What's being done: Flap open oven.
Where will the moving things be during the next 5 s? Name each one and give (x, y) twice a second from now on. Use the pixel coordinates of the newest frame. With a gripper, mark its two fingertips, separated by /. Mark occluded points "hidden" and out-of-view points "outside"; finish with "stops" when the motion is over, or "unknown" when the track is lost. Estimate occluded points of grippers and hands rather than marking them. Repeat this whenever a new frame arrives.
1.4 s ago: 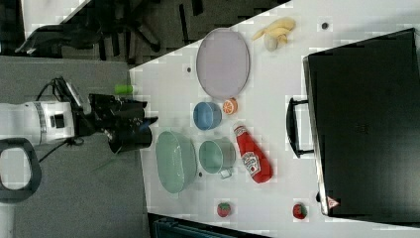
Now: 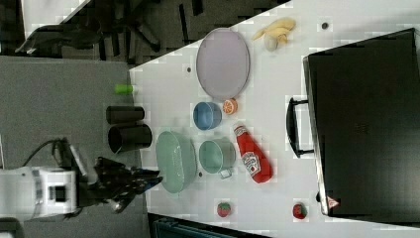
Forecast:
oven door with black handle: (307, 128) (307, 128) (307, 128) (307, 128) (307, 128) (307, 128) (300, 126) (299, 126) stops
robot gripper: (162, 178)/(159, 172) (214, 154)/(210, 153) (259, 134)/(254, 138) (285, 133)/(281, 135) (312, 131)/(307, 133) (312, 128)/(307, 130) (294, 124)/(290, 125) (290, 125)/(287, 127) (286, 127)/(283, 128) (281, 128)/(278, 129) (249, 117)/(245, 117)

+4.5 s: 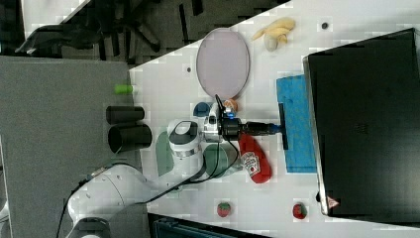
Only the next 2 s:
robot gripper: (282, 129)/(279, 130) (250, 118)/(246, 117) (218, 106)/(214, 105) (196, 112)/(192, 109) (186, 124)/(182, 118)

